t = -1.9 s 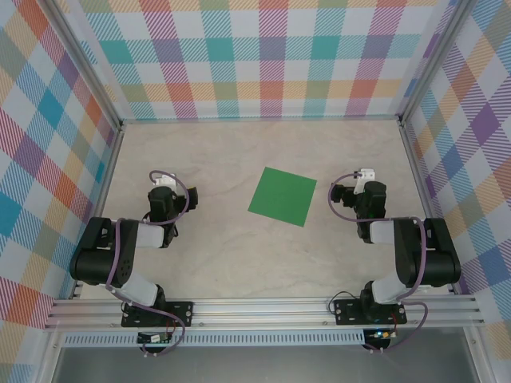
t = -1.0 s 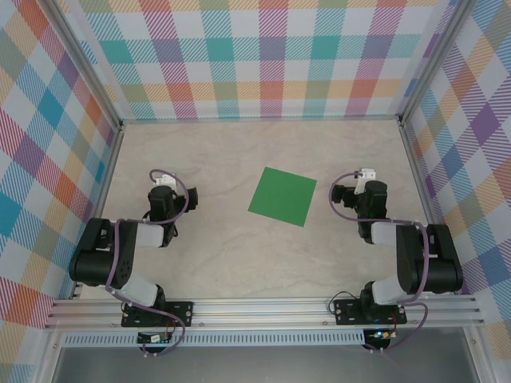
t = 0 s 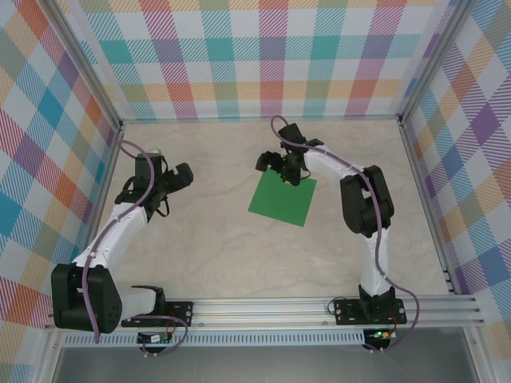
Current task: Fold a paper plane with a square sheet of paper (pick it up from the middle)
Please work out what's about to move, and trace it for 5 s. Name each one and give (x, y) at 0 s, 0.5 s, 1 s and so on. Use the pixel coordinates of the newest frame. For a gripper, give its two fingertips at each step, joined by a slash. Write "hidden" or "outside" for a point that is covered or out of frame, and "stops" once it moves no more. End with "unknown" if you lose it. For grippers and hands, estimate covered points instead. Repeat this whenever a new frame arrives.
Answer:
green paper sheet: (283, 196) (285, 204) (295, 241) stops
robot's left gripper: (158, 182)/(184, 171) (160, 185)/(186, 174) (162, 187)/(187, 176) (172, 194)/(195, 181) (178, 198)/(201, 186) (178, 201)/(202, 188) (179, 201)/(203, 188) (181, 201)/(204, 188) (181, 203)/(204, 191) stops
robot's right gripper: (261, 169)/(283, 179) (254, 181)/(278, 188) (259, 230)/(285, 233) (281, 234)/(309, 231) (283, 241)/(309, 237) (287, 241)/(308, 237) (287, 240)/(309, 236) (281, 242)/(307, 235) (283, 242)/(305, 236) (281, 240)/(307, 234) (286, 247)/(312, 241)

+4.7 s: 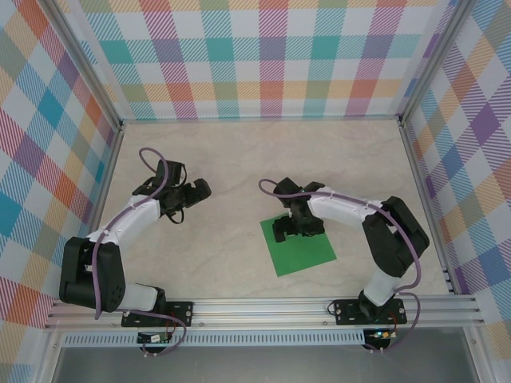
green paper sheet: (297, 243) (296, 240) (293, 237) (283, 231) (273, 225) (269, 223) stops
robot's left gripper: (182, 204)/(206, 192) (182, 205)/(206, 193) (187, 213)/(209, 199) (206, 214)/(223, 201) (213, 218)/(229, 204) (225, 221)/(240, 210) (246, 223)/(254, 216) (257, 222)/(263, 216) (259, 219)/(262, 216) (257, 214)/(262, 207) (259, 210)/(264, 202)
robot's right gripper: (282, 239)/(309, 233) (287, 247)/(312, 242) (282, 237)/(291, 237) (249, 219)/(256, 222) (262, 218)/(280, 220) (267, 217)/(282, 219) (266, 216)/(281, 220) (264, 218)/(277, 223) (264, 217)/(275, 222) stops

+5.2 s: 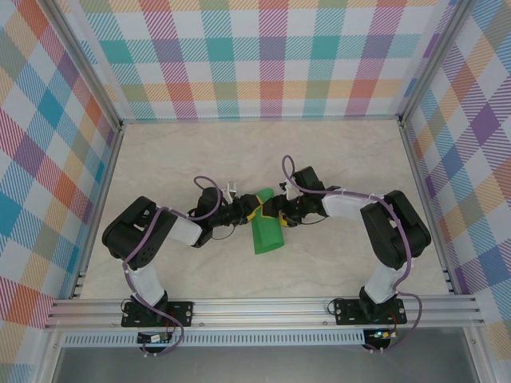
robot's left gripper: (260, 209)/(263, 203) (258, 210)/(259, 209) (259, 207)/(260, 207) (258, 211)/(260, 210) (244, 206)/(254, 201) (239, 208)/(250, 203) (247, 209)/(255, 205) (254, 213)/(260, 210) (262, 216)/(264, 215) (263, 220)/(264, 219) (262, 221)/(262, 221)
robot's right gripper: (262, 215)/(273, 221) (266, 214)/(278, 220) (271, 216)/(284, 222) (276, 221)/(285, 226) (277, 222)/(286, 226) (277, 222)/(287, 226) (277, 223)/(287, 226) (277, 223)/(287, 227) (277, 224)/(287, 227) (277, 224)/(287, 227) (279, 219)/(291, 223)

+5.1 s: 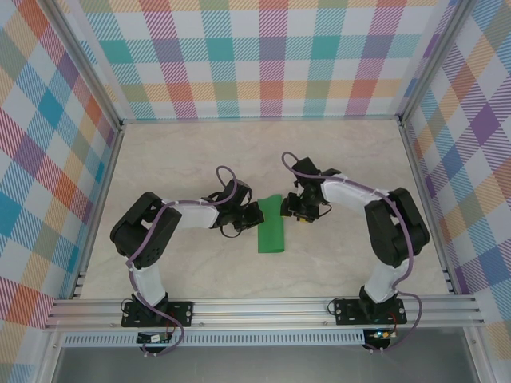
robot's right gripper: (284, 216)/(297, 219) (274, 209)/(275, 209) (268, 216)/(268, 216) (279, 221)/(279, 221) (288, 215)/(288, 215) (279, 215)/(279, 215) (283, 207)/(283, 207) (281, 206)/(281, 206) (283, 198)/(283, 198) (285, 197)/(285, 197) (279, 206)/(279, 206)

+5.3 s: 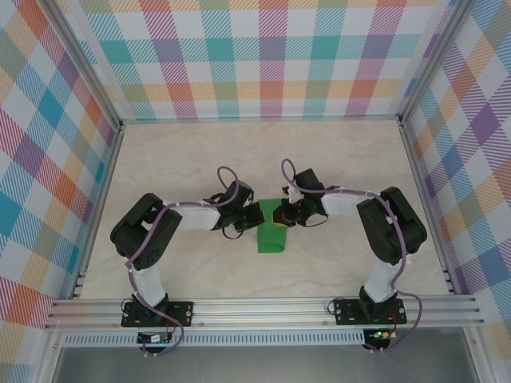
green paper sheet: (272, 225) (272, 225) (272, 225) (272, 225) (269, 224) (266, 222) (259, 222) (242, 224) stops
robot's left gripper: (260, 224)/(260, 224) (260, 224)/(260, 224) (260, 224)/(260, 224) (260, 224)/(260, 224) (260, 224)/(260, 224) (261, 215)/(261, 215) (246, 208)/(250, 208) (231, 223)/(231, 223) (242, 231)/(242, 231) (250, 232)/(250, 232) (250, 235)/(250, 235)
robot's right gripper: (272, 222)/(272, 222) (276, 234)/(276, 234) (286, 247)/(286, 247) (272, 236)/(273, 236) (288, 256)/(288, 256) (277, 222)/(277, 222) (267, 236)/(267, 236) (252, 232)/(252, 232) (249, 223)/(249, 223) stops

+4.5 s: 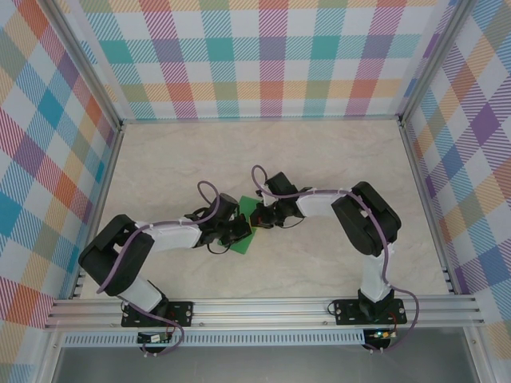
green paper sheet: (242, 224) (242, 224) (242, 224) (241, 224) (237, 223) (255, 223) stops
robot's left gripper: (250, 233)/(250, 233) (250, 235)/(250, 235) (249, 236)/(249, 236) (241, 235)/(241, 235) (236, 235)/(236, 235) (251, 226)/(251, 226) (264, 232)/(264, 232) (255, 233)/(255, 233) (238, 240)/(238, 240) (224, 243)/(224, 243) (204, 220)/(217, 209)
robot's right gripper: (250, 225)/(250, 225) (251, 226)/(251, 226) (259, 214)/(259, 214) (269, 196)/(269, 197) (253, 211)/(253, 211) (278, 219)/(278, 219) (280, 221)/(280, 221) (280, 222)/(280, 222) (282, 223)/(282, 223) (281, 222)/(281, 222) (265, 213)/(272, 215)

